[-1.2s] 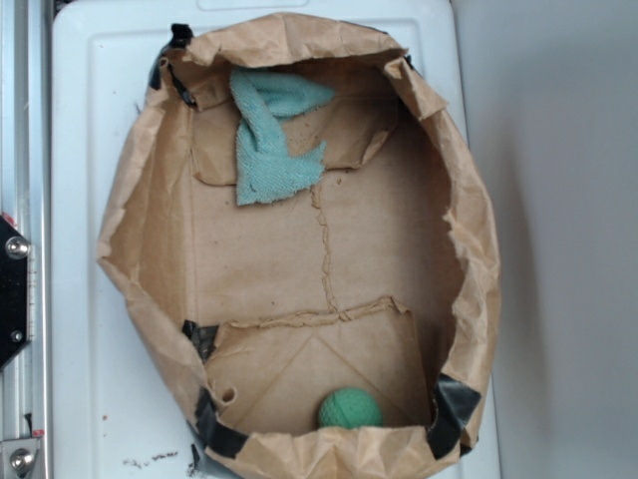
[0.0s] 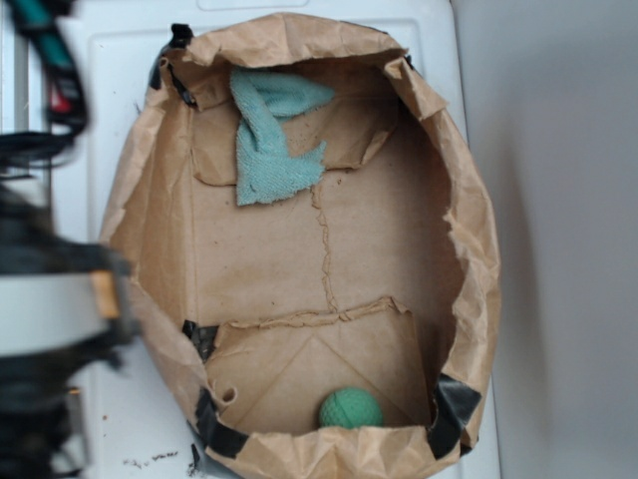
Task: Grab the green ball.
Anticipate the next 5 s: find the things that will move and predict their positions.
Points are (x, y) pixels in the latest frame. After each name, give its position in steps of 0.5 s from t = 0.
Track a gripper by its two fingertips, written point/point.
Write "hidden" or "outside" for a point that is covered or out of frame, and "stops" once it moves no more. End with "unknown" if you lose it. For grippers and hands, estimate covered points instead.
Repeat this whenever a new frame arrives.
black robot gripper: outside (244, 279)/(324, 304) (289, 190)/(361, 220) (287, 225)/(359, 255) (285, 260)/(358, 290) (292, 258)/(364, 288) (304, 230)/(377, 261) (278, 252)/(343, 282) (270, 304)/(336, 334) (291, 358)/(359, 385) (306, 383)/(372, 407)

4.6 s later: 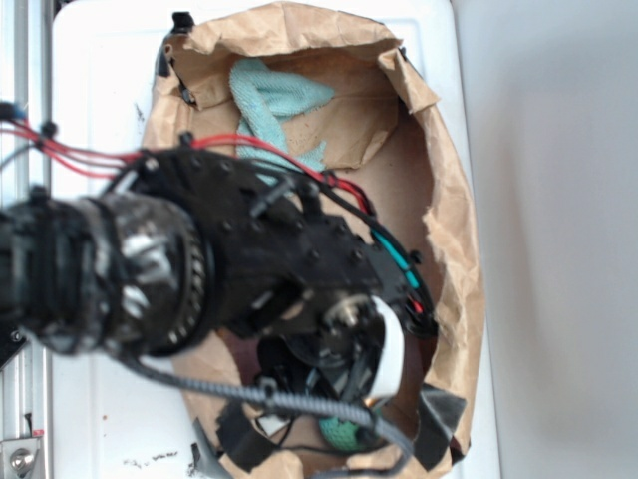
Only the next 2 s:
green dimpled ball: (351, 418) hidden hidden hidden (344, 323)
black robot gripper: (297, 371)/(365, 397) (309, 386)/(373, 410) (320, 400)/(381, 422) (320, 371)/(381, 392) (313, 311)/(376, 333)

